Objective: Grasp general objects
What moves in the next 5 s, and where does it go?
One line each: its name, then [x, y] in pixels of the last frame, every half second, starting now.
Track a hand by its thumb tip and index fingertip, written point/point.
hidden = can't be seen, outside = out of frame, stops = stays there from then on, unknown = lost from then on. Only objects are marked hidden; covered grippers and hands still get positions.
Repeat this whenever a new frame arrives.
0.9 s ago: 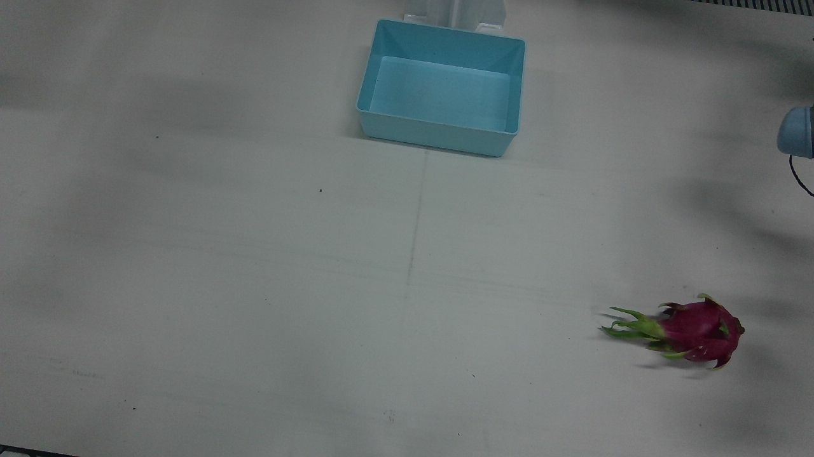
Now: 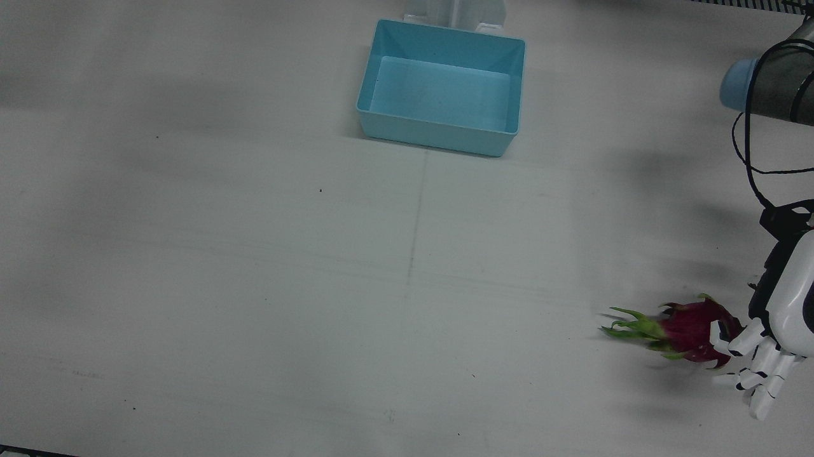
red dragon fruit: [686, 330] [686, 330] [686, 330] [686, 330] [686, 329] [686, 327] [687, 326] [684, 319] [679, 307] [653, 284] [588, 216]
white five-fingered robot hand: [759, 308]/[716, 328] [741, 306]/[687, 345] [723, 303]/[658, 362] [713, 302]/[649, 370] [708, 302]/[652, 367] [704, 301]/[658, 358] [699, 301]/[664, 349] [694, 295]/[664, 338] [688, 283]/[661, 325] [662, 261]/[635, 300] [602, 196]/[569, 224]

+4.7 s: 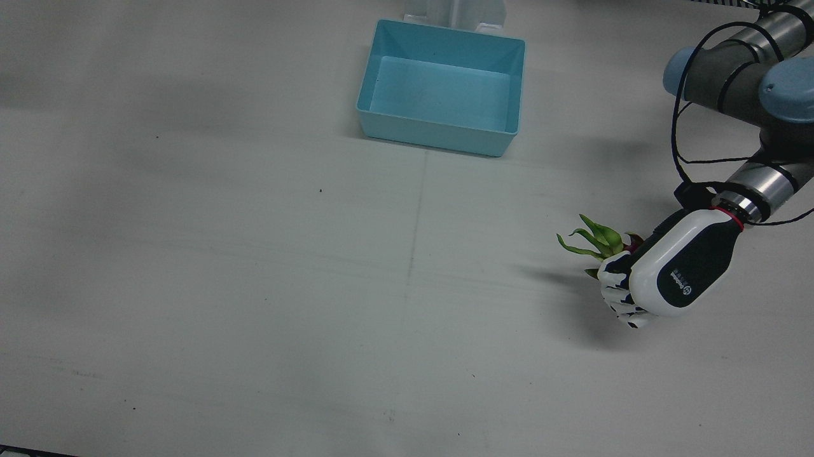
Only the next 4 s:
red dragon fruit: [630, 267] [553, 172] [476, 77] [443, 51] [430, 54] [416, 57] stops
white five-fingered robot hand: [640, 245]/[610, 282] [570, 154]/[533, 173] [500, 62]/[456, 65] [469, 29]/[417, 25] [456, 22]/[396, 15] [443, 15]/[374, 6] outside outside outside

